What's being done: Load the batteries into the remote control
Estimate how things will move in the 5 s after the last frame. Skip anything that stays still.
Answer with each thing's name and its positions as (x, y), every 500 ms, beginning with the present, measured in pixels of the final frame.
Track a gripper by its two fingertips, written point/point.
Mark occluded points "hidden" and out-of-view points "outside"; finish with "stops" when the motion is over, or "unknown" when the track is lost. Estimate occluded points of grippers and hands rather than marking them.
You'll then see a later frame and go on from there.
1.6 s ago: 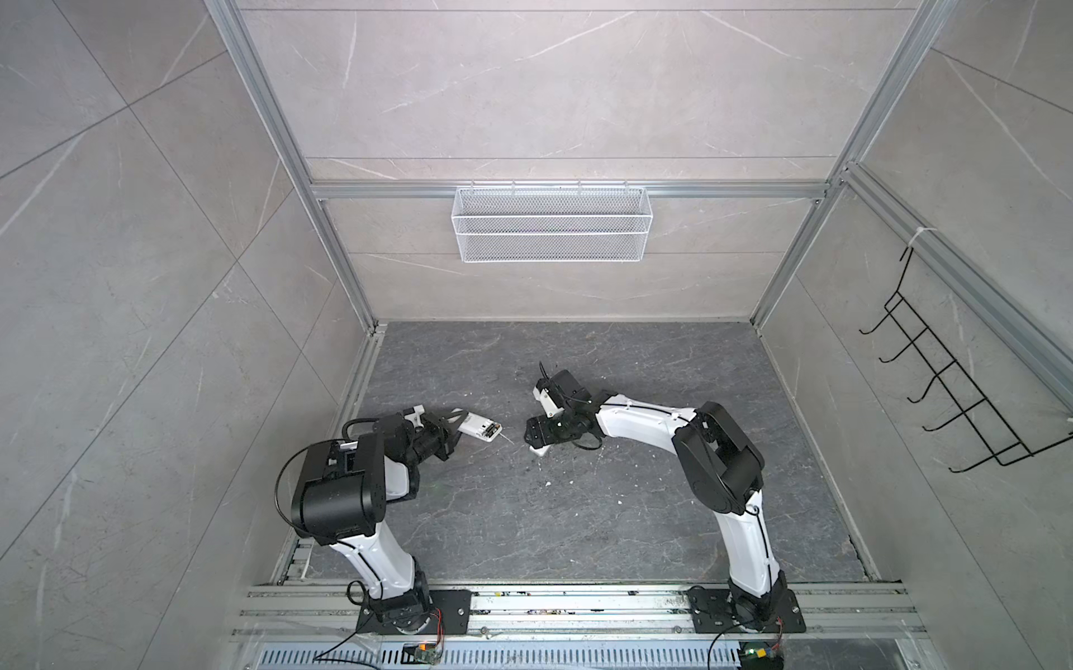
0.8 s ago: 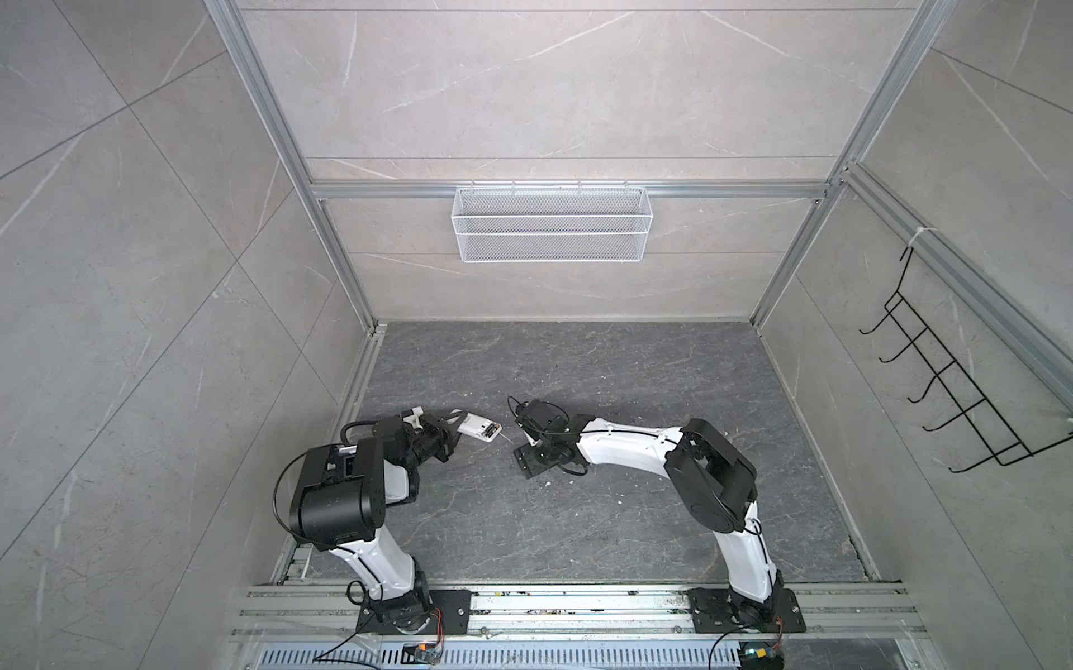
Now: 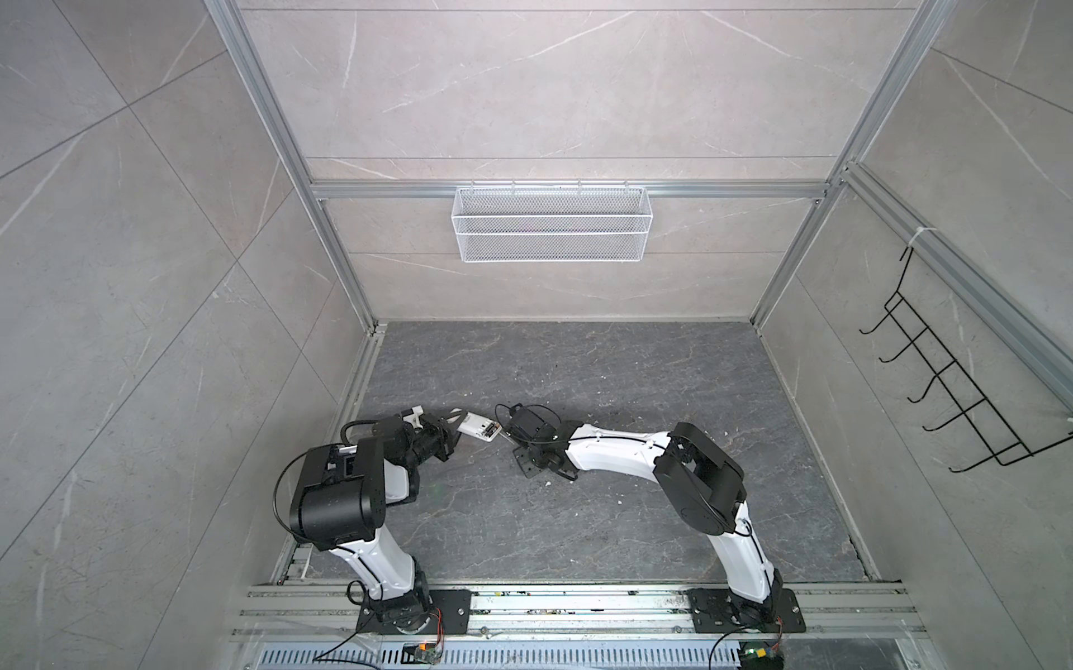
white remote control: (476, 425) (516, 428) (555, 431) (589, 433) stops
robot's left gripper: (468, 419)/(467, 414) (541, 386)/(544, 383) (575, 419)/(577, 417) (593, 424)/(595, 423) stops
robot's right gripper: (524, 459)/(542, 448) (591, 465)/(611, 460) (603, 469)/(624, 466) (601, 471)/(621, 471) (603, 472)/(623, 472) (597, 462)/(618, 461) (591, 459)/(611, 458) (587, 459)/(606, 457) (585, 457)/(606, 456) (583, 460)/(608, 457) (585, 461)/(615, 458)

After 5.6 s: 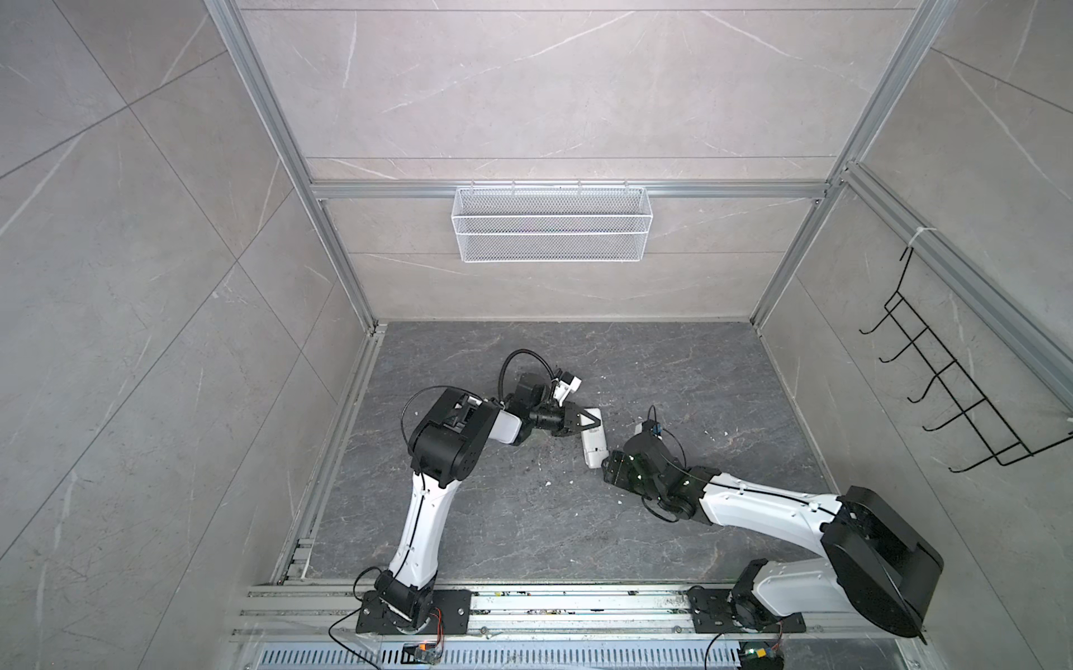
white remote control: (593, 437) (593, 437) (593, 437) (593, 437) (590, 435) (592, 434) (593, 436) (593, 438) (588, 428) (578, 407) (574, 394)
white battery cover: (595, 457) (595, 457) (595, 457) (595, 457) (592, 456) (593, 454) (596, 455) (597, 457) (594, 443) (589, 417) (588, 402)
robot's left gripper: (597, 426)/(600, 425) (597, 426)/(600, 425) (598, 426)/(600, 425) (597, 427)/(600, 425) (596, 425)/(598, 424) (596, 424)/(599, 423) (597, 424)/(599, 422) (597, 427)/(600, 425) (597, 428)/(600, 427) (581, 407)/(582, 403) (568, 384)/(568, 379)
robot's right gripper: (603, 464)/(629, 473) (601, 464)/(620, 476) (599, 460)/(617, 472) (595, 455)/(609, 465) (596, 455)/(605, 463) (583, 459)/(590, 464) (585, 456)/(596, 460) (589, 474)/(606, 477) (594, 465)/(607, 469) (609, 425)/(619, 434) (587, 407)/(599, 424)

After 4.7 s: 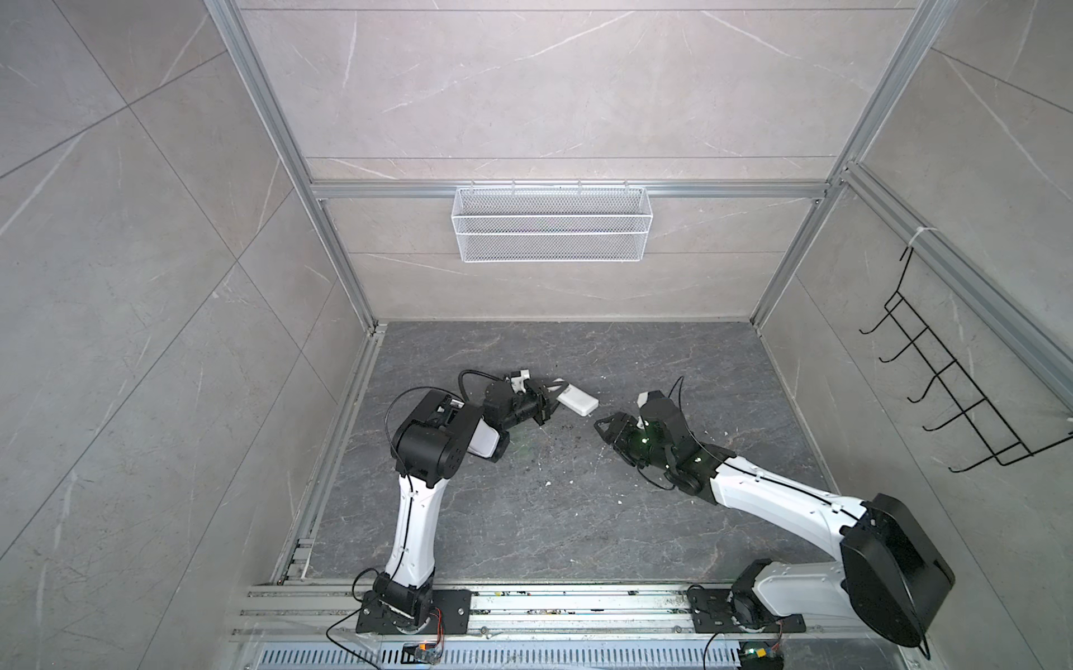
robot's right gripper: (595, 424)/(609, 437) (584, 400)/(593, 417) (582, 393)/(586, 402) (580, 387)/(581, 392) (576, 383)/(578, 389) (594, 387)/(607, 400) (600, 403)/(616, 410) (586, 401)/(602, 405) (587, 407)/(601, 411) (596, 406)/(609, 411) (581, 391)/(586, 396)

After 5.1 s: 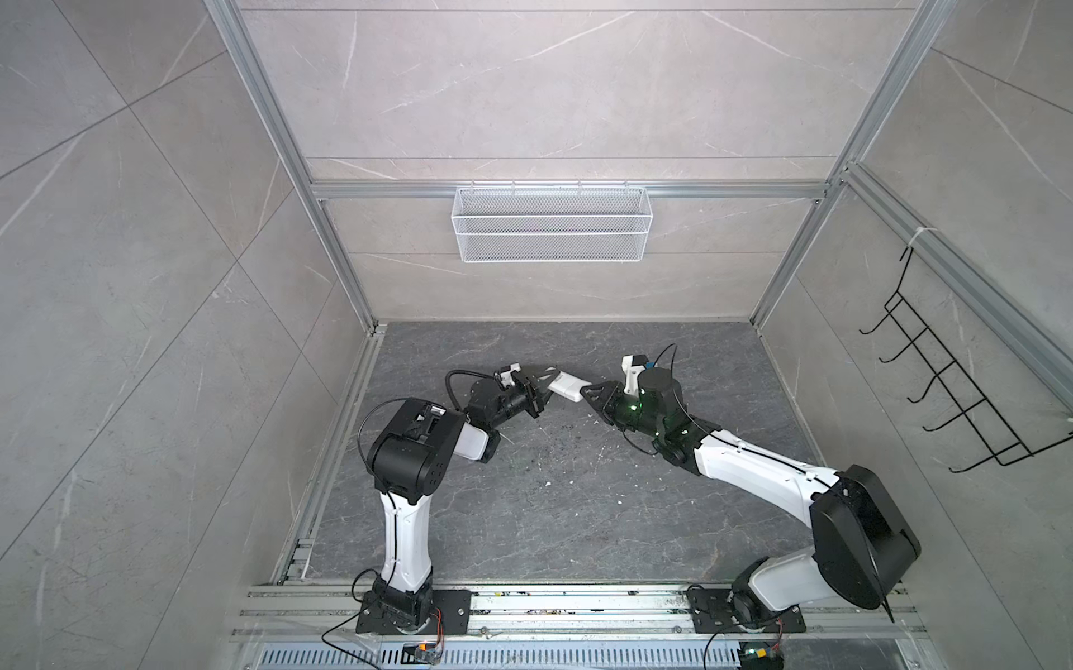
robot's right gripper: (580, 390)/(585, 395) (578, 388)/(580, 391) (576, 387)/(577, 388) (579, 384)/(587, 396) (573, 377)/(578, 390) (572, 374)/(575, 384) (570, 375)/(571, 380) (567, 372)/(568, 376) (567, 375)/(576, 388) (557, 374)/(583, 374) (543, 396)/(571, 384)

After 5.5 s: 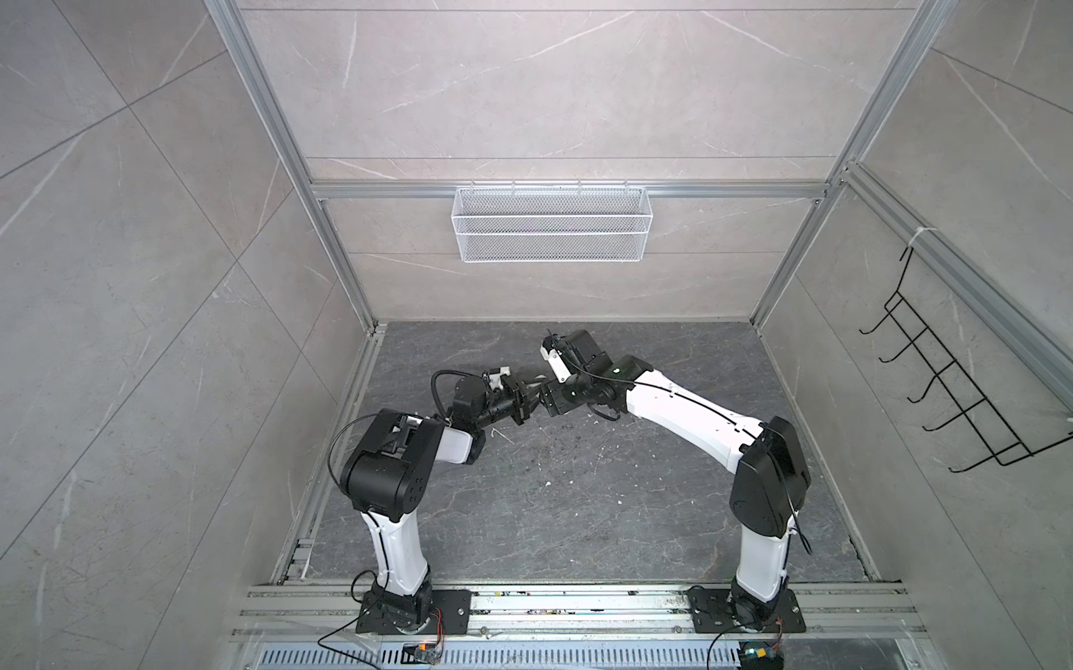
white remote control: (550, 394) (550, 394) (550, 395) (565, 395) (576, 393) (550, 387) (541, 390) (540, 392) (542, 397) (532, 406) (520, 424)
robot's left gripper: (550, 387)/(549, 381) (550, 388)/(549, 382) (550, 390)/(550, 384) (549, 392)/(549, 376) (519, 399)/(526, 370) (527, 397)/(535, 370) (534, 386)/(536, 365) (535, 383)/(536, 368) (535, 391)/(537, 375) (530, 403)/(537, 387) (508, 415)/(528, 409)
robot's right gripper: (541, 400)/(567, 387) (542, 399)/(565, 388) (541, 402)/(561, 392) (544, 402)/(564, 394) (567, 391)/(581, 400) (540, 380)/(546, 392) (531, 387)/(537, 398) (529, 384)/(535, 396) (529, 389)/(538, 402) (555, 395)/(570, 407) (582, 414)/(604, 422)

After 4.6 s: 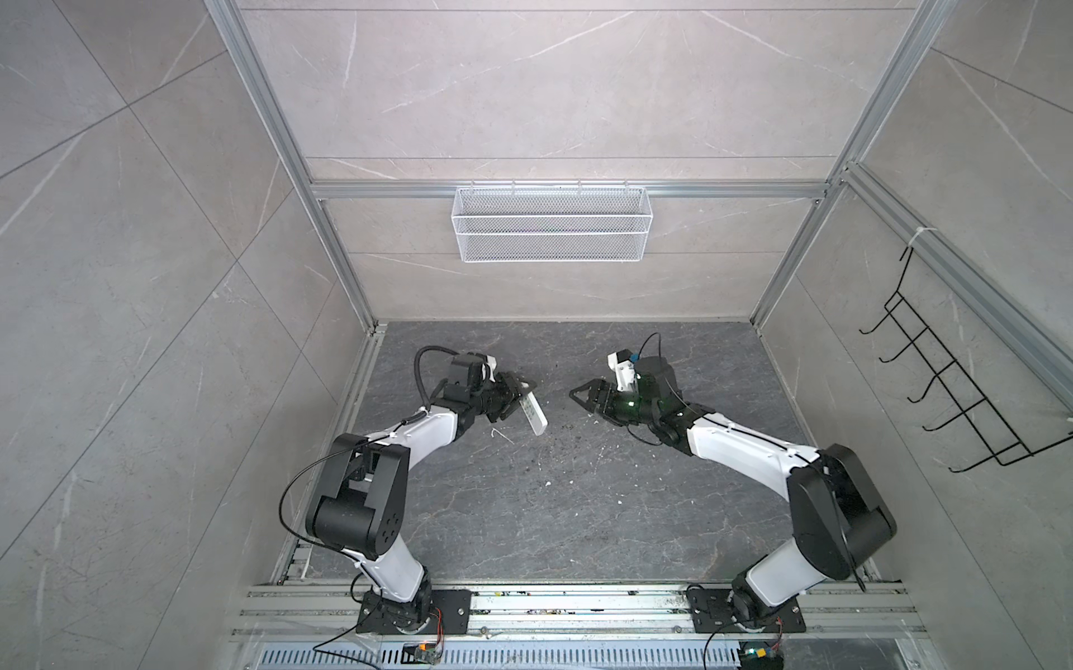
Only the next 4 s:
white remote control: (530, 409) (517, 429) (505, 442) stops
robot's left gripper: (524, 400)/(535, 386) (502, 424)/(523, 421) (497, 428)/(517, 431) (490, 427)/(521, 431) (461, 403)/(504, 400) (428, 428)/(471, 432) (400, 435)/(443, 431) (395, 425)/(437, 417) (397, 426)/(438, 418)
robot's right gripper: (570, 395)/(589, 404) (583, 414)/(605, 422) (588, 410)/(609, 418) (593, 402)/(623, 411) (676, 390)/(724, 399) (690, 407)/(735, 413) (683, 411)/(726, 416) stops

